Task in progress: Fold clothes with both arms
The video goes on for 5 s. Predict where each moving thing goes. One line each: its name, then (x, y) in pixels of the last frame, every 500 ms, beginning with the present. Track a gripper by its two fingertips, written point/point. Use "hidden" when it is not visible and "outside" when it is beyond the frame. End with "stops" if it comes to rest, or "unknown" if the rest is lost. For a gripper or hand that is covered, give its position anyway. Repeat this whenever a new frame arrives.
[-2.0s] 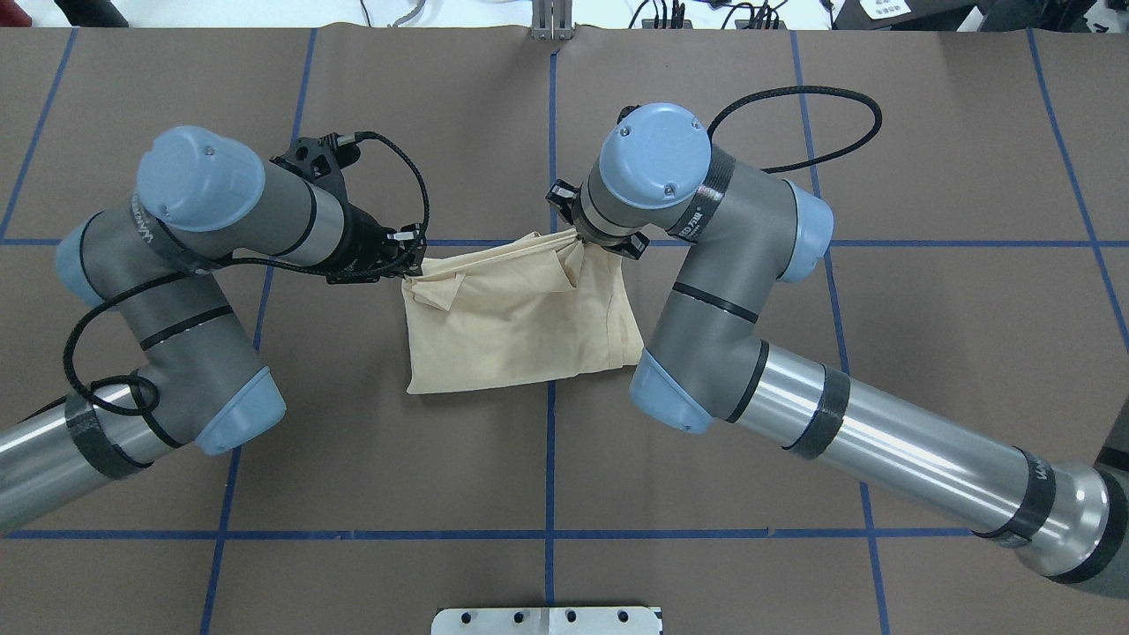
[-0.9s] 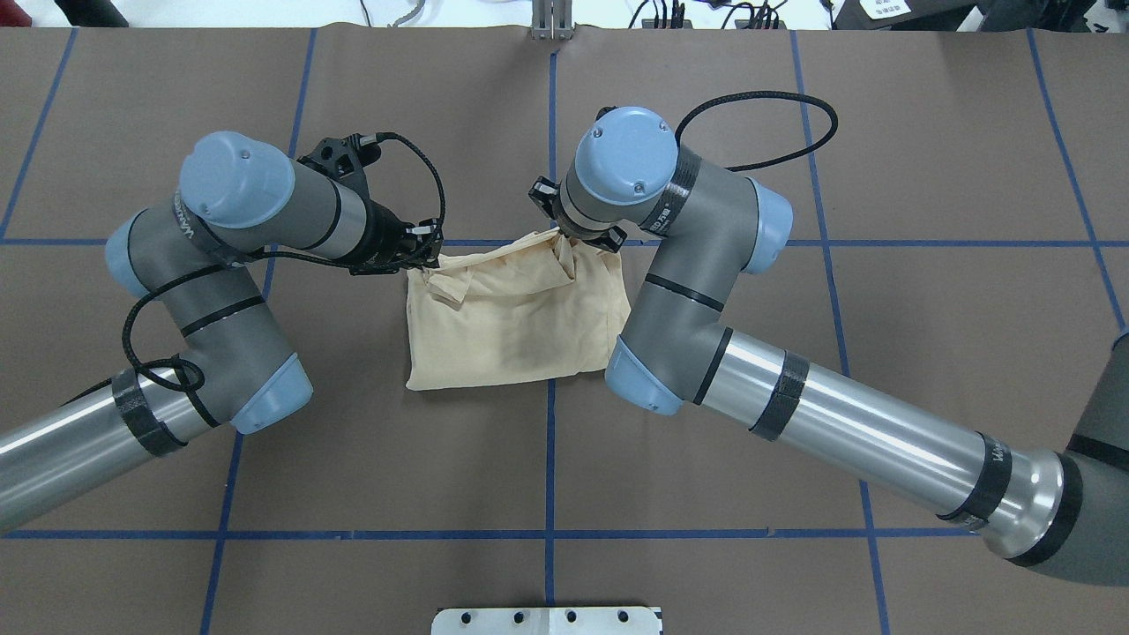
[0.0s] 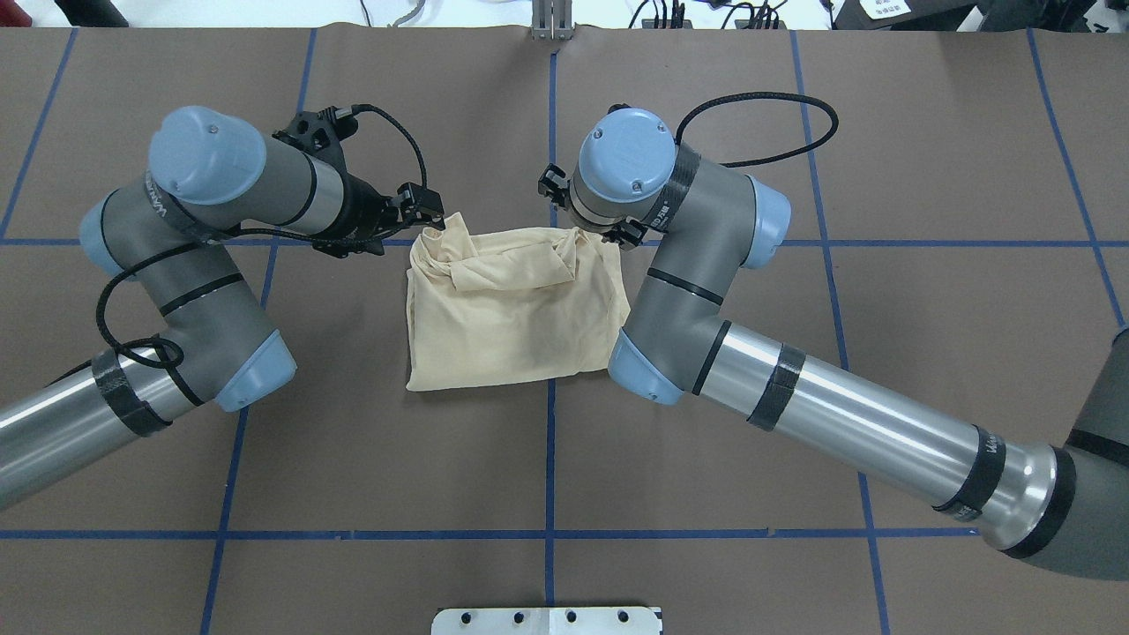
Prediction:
robot's left gripper: (383, 244)/(438, 221) (338, 221)/(394, 201) (272, 205)/(329, 189) (227, 195)/(285, 182) (223, 193)/(282, 181) (223, 193)/(281, 181) (219, 198)/(277, 186) (217, 199)/(275, 187) (212, 192)/(270, 179) (201, 179)/(260, 165) (166, 152)/(226, 146)
robot's right gripper: (559, 205)/(605, 235) (537, 196)/(593, 228) (519, 222)/(580, 246) (489, 291)/(554, 292) (491, 334)/(551, 321) (485, 320)/(542, 305) (484, 280)/(541, 267) (484, 256)/(541, 244) (482, 236)/(538, 225) (476, 210)/(536, 199) (522, 175)/(587, 168)

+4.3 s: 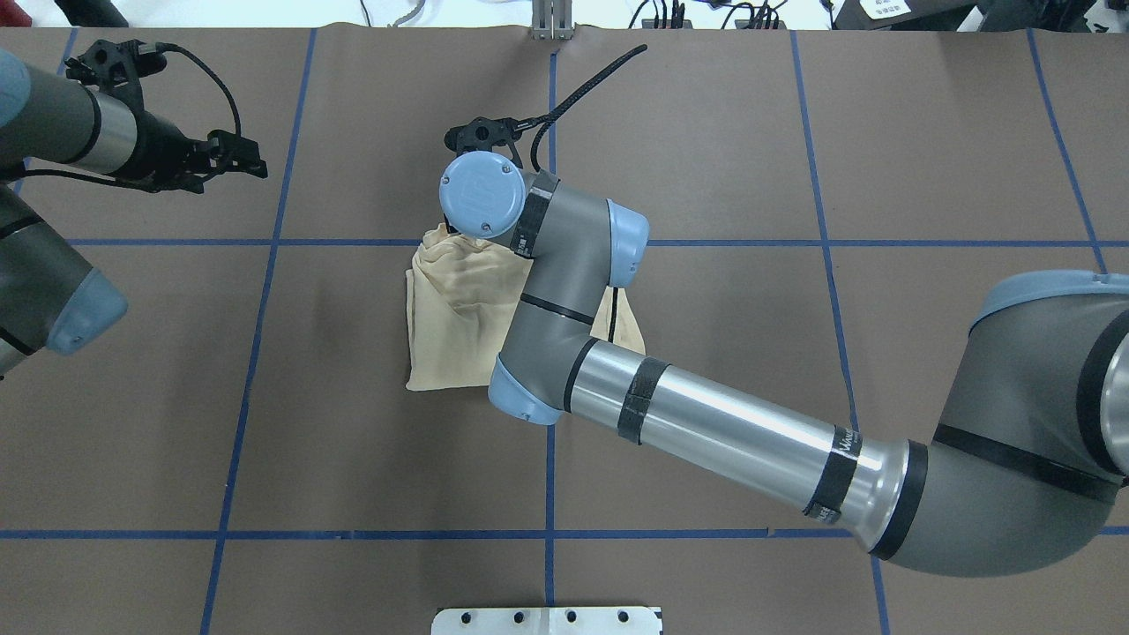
robot's left gripper: (206, 185)/(265, 171) (188, 165)/(247, 155) (113, 136)/(174, 135) outside/(55, 106) outside outside outside outside outside outside outside
robot's right gripper: (480, 223)/(537, 212) (487, 190)/(549, 181) (603, 150)/(669, 145) (799, 114)/(869, 100) (966, 159)/(1040, 151) (1104, 205)/outside outside outside outside outside outside

